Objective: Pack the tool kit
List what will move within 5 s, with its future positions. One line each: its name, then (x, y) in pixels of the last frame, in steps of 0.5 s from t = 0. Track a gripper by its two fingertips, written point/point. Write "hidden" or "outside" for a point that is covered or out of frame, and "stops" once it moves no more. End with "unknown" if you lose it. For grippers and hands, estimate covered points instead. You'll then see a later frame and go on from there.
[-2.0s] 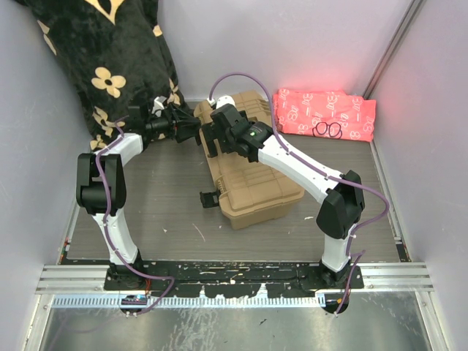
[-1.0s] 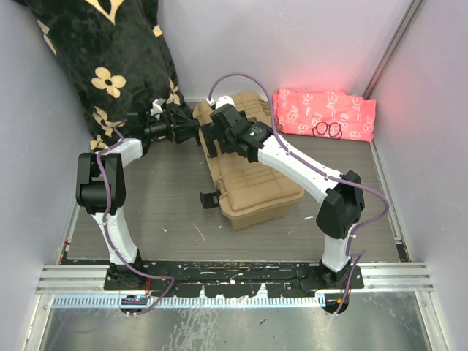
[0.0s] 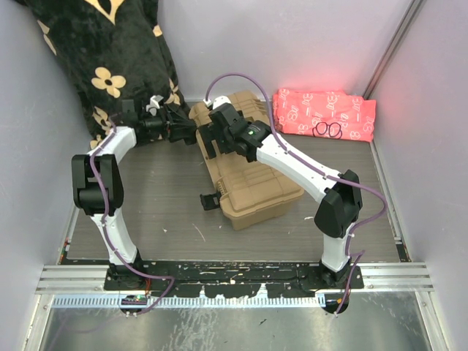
tan plastic toolbox: (246, 161) (243, 161) (242, 162) (242, 162) (242, 162) (242, 162) (242, 162) (241, 160) (240, 153) (240, 142) (241, 133)
robot's left gripper: (193, 132)/(195, 125) (187, 136)/(191, 130) (188, 138)/(192, 132) (188, 142)/(194, 134) (187, 146)/(194, 134) (191, 146)/(196, 133) (189, 143)/(196, 132) (187, 177)/(195, 171) (186, 180)/(193, 175) (184, 179)/(191, 175) (187, 190)/(196, 182)
robot's right gripper: (212, 156)/(235, 146) (207, 160)/(230, 148) (207, 160)/(230, 148) (207, 160)/(230, 148) (207, 160)/(230, 148) (208, 160)/(230, 148) (209, 159)/(231, 148) (210, 158)/(232, 147) (213, 137)/(228, 132) (215, 126)/(229, 123) (219, 113)/(234, 111)

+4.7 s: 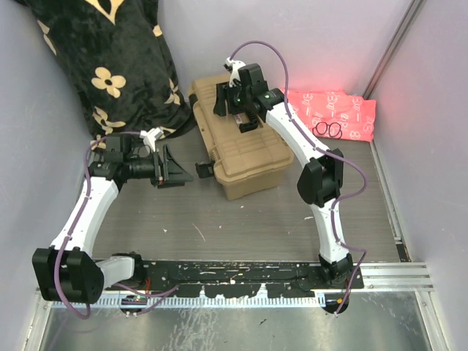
robot's left gripper: (185, 183)/(192, 178) (190, 179)/(199, 168) (203, 168)/(208, 157) (211, 162)/(212, 149) (214, 158)/(213, 145) (215, 158)/(216, 146) (212, 172)/(218, 160) (211, 160)/(217, 149) (212, 169)/(217, 158) (217, 163)/(220, 152) (218, 163)/(221, 153)
robot's right gripper: (218, 118)/(231, 115) (219, 113)/(234, 110) (218, 113)/(234, 110) (218, 114)/(234, 111) (219, 114)/(235, 110) (222, 113)/(239, 110) stops

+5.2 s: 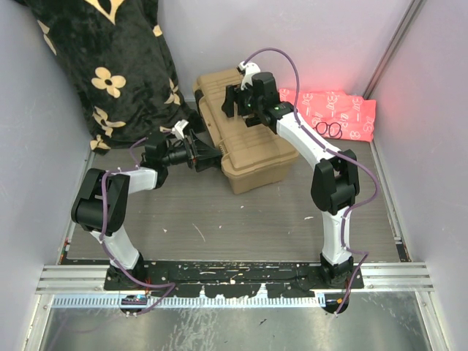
robot's left gripper: (219, 162)/(221, 153) (220, 160)/(221, 155) (220, 160)/(222, 154) (215, 160)/(220, 155) (213, 154)/(213, 154) (210, 172)/(219, 164) (220, 170)/(227, 162) (224, 166)/(225, 164) (222, 166)/(223, 163) (221, 165)/(223, 162) (219, 163)/(221, 160)

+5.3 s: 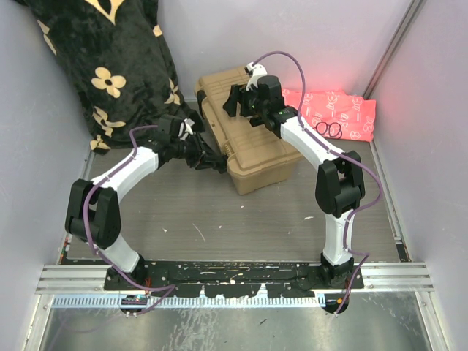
robot's left gripper: (218, 162)/(221, 159) (223, 148)/(228, 142) (205, 156)/(212, 145) (209, 175)/(216, 160) (221, 168)/(225, 153) (227, 164)/(229, 149) (229, 165)/(232, 150) (231, 162)/(233, 149) (231, 163)/(233, 151) (231, 162)/(234, 152) (232, 162)/(234, 155)

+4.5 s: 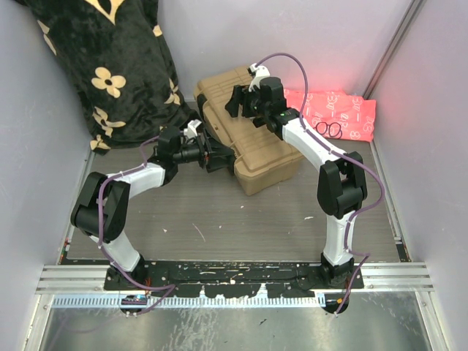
robot's left gripper: (231, 162)/(234, 152) (232, 162)/(234, 155) (231, 162)/(234, 155) (228, 160)/(234, 154) (228, 160)/(235, 154) (229, 160)/(236, 154) (229, 163)/(238, 155) (228, 165)/(239, 156) (232, 162)/(239, 156) (230, 163)/(236, 156) (220, 168)/(220, 168)

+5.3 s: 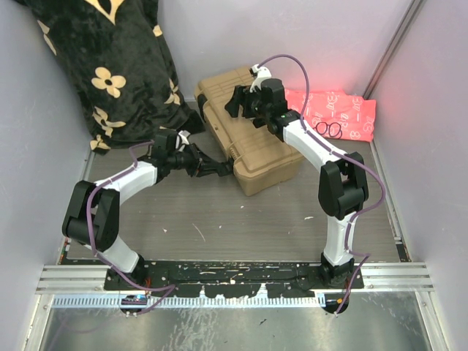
robot's left gripper: (220, 168)/(221, 167) (219, 164)/(220, 162) (222, 144)/(223, 142) (211, 146)/(218, 133) (213, 165)/(217, 149) (225, 166)/(228, 150) (227, 168)/(230, 153) (231, 164)/(234, 149) (232, 163)/(235, 147) (233, 163)/(239, 146) (230, 159)/(240, 143)

